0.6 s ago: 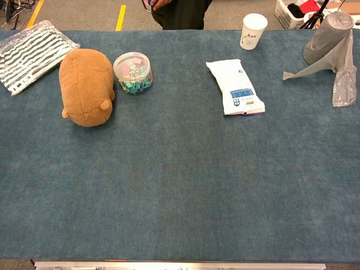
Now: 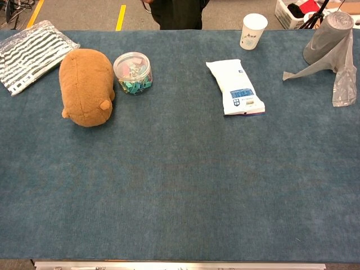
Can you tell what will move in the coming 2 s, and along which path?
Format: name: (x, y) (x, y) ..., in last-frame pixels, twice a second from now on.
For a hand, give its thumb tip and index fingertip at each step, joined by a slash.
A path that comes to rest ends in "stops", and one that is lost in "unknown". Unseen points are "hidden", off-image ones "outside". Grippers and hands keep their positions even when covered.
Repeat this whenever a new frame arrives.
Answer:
right robot hand: outside (303, 104)/(338, 98) (270, 86)/(308, 97) (256, 63)/(283, 102) (242, 40)/(258, 106)

